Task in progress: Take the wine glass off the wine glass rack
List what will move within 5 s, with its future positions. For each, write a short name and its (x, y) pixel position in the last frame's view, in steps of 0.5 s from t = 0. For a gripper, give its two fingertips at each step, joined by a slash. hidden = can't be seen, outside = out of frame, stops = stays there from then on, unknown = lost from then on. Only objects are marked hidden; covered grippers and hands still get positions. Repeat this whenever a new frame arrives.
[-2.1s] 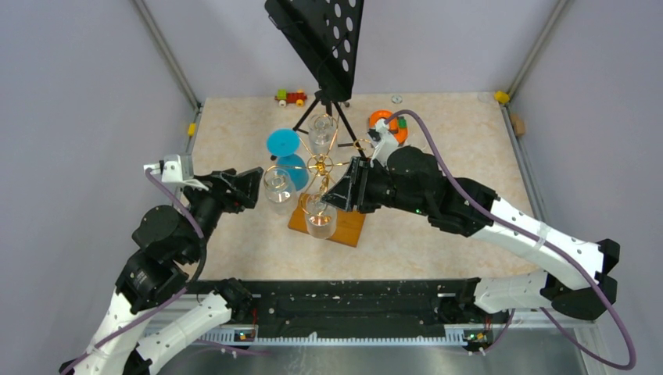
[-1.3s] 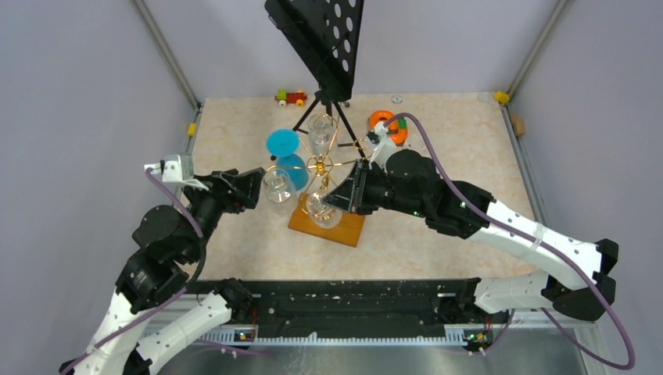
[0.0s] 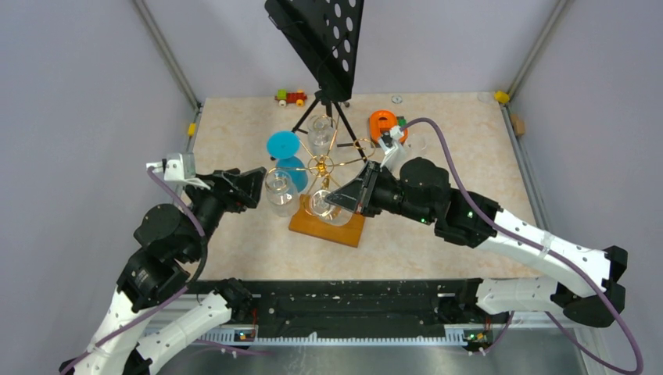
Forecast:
clear wine glass: (329, 207) (323, 211) (316, 210) (314, 204) (325, 195) (337, 200) (343, 207) (350, 211) (349, 188) (340, 151) (351, 135)
robot's left gripper: (241, 168)/(264, 168) (242, 168)/(266, 168) (242, 168)/(266, 168) (241, 168)/(264, 167) (239, 168)/(263, 167) (240, 168)/(264, 168) (267, 165)/(288, 169) (310, 172)/(323, 183) (312, 157)/(326, 165) (303, 139)/(307, 138) (326, 138)/(317, 140)
robot's right gripper: (328, 197)/(328, 197) (322, 200)/(323, 200) (315, 202)/(315, 202) (312, 193)/(312, 193) (324, 183)/(325, 183) (336, 186)/(336, 187) (344, 195)/(344, 195) (356, 197)/(356, 197) (365, 172)/(365, 172) (358, 140)/(358, 140) (384, 128)/(384, 127)

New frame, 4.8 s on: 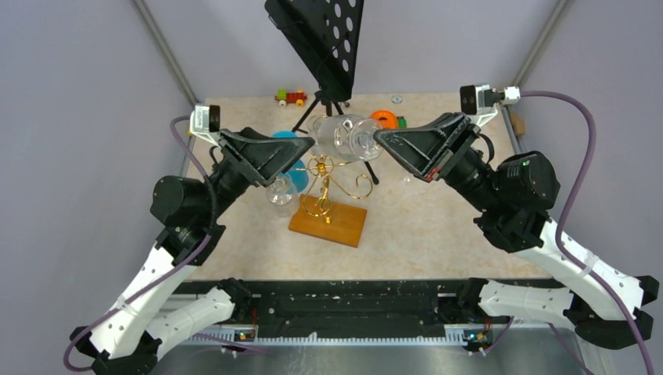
clear wine glass: (347, 138) (352, 135) (343, 143) (326, 153) (304, 142) (246, 111) (205, 108) hidden hidden (245, 181) (250, 187)
robot's left gripper: (313, 137)/(306, 138) (326, 143)/(312, 151) (314, 155)/(302, 168) (312, 167)/(305, 174) (302, 172)/(300, 175) (248, 106)/(249, 107) (213, 107)/(216, 106) (226, 124)/(228, 123) (243, 159)/(246, 158) (258, 180)/(260, 179) (258, 185)/(260, 184)
robot's right gripper: (378, 131)/(377, 131) (385, 128)/(384, 128) (385, 133)/(384, 133) (366, 139)/(365, 139) (371, 130)/(352, 136) (396, 123)/(392, 128) (402, 129)/(403, 134) (406, 134)/(407, 140) (409, 140)/(412, 146) (407, 145)/(416, 152) (414, 145)/(423, 152)

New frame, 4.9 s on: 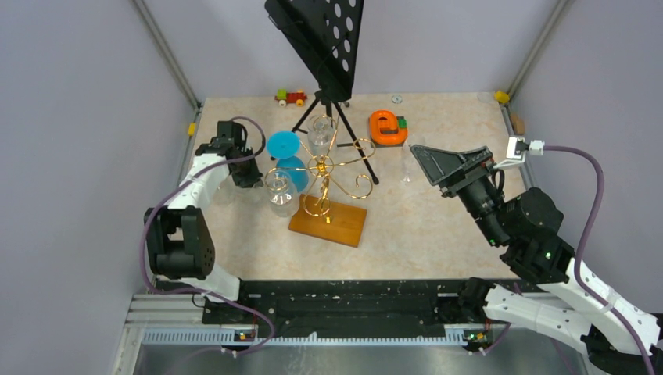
blue wine glass: (287, 162) (287, 162) (287, 162) (287, 162) (287, 162) (287, 156) (286, 150) (283, 146) (282, 142) (286, 141) (287, 146)
robot's left gripper: (259, 185)/(261, 184) (257, 184)/(262, 182) (248, 166)/(261, 160) (233, 134)/(251, 123) (249, 129)/(263, 122) (263, 137)/(271, 134) (271, 145)/(275, 143) (274, 140)/(274, 140) (265, 124)/(265, 124) (271, 117)/(271, 117) (278, 129)/(278, 129)

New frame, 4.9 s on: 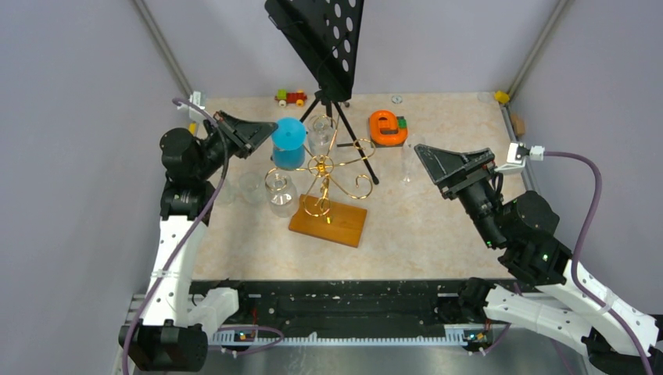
blue wine glass: (289, 144) (276, 153) (260, 155) (253, 141) (278, 140) (296, 142) (299, 141) (323, 134) (387, 116) (456, 97) hidden
robot's left gripper: (275, 124)/(275, 124) (274, 138)/(274, 138) (252, 137)/(252, 137) (245, 125)/(245, 125) (261, 129)/(261, 129) (255, 129)/(255, 129) (246, 122)/(246, 122) (241, 123)/(241, 123) (257, 123)/(234, 129) (260, 133)/(264, 137) (244, 143)/(261, 144)
robot's right gripper: (417, 145)/(424, 155) (417, 144)/(424, 155) (415, 146)/(423, 156) (402, 149)/(411, 157) (393, 148)/(404, 155) (351, 149)/(362, 148) (355, 145)/(347, 132) (343, 159)/(338, 150) (353, 155)/(353, 155) (463, 118)/(463, 118) (502, 126)/(502, 126)

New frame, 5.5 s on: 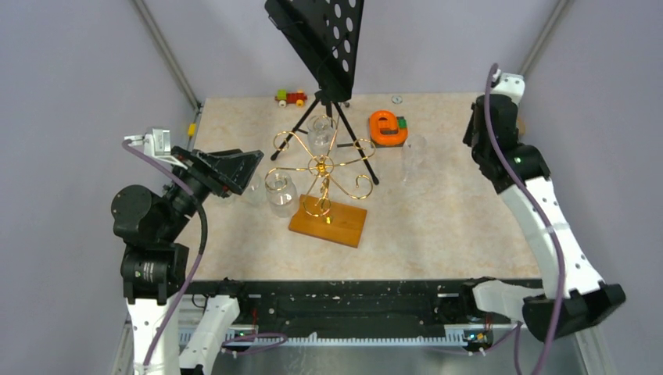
robot's left gripper: (241, 148)/(260, 150) (240, 151)/(260, 153) (240, 152)/(259, 154) (237, 155)/(257, 155) (234, 173)/(252, 169) (252, 180)/(261, 175) (267, 180)/(271, 176) (264, 180)/(269, 177) (263, 180)/(266, 179) (265, 183)/(269, 182) (270, 186)/(273, 184)
robot's right gripper: (479, 126)/(479, 126) (447, 150)/(447, 150) (440, 157)/(443, 157) (436, 146)/(447, 147) (440, 122)/(453, 125) stops

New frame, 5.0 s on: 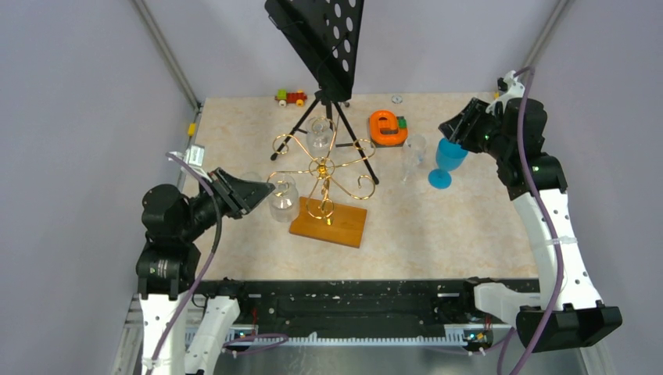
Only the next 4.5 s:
clear wine glass: (284, 198) (283, 196) (283, 196) (281, 191) (279, 188) (275, 187) (272, 187) (268, 186) (271, 183) (277, 183)
robot's left gripper: (271, 185)/(273, 184) (274, 183)/(277, 180) (276, 181)/(278, 179) (278, 182)/(278, 182) (280, 176)/(280, 176) (276, 176)/(276, 176) (262, 177)/(262, 177) (261, 170)/(261, 170) (259, 170)/(259, 170) (268, 169)/(268, 169)

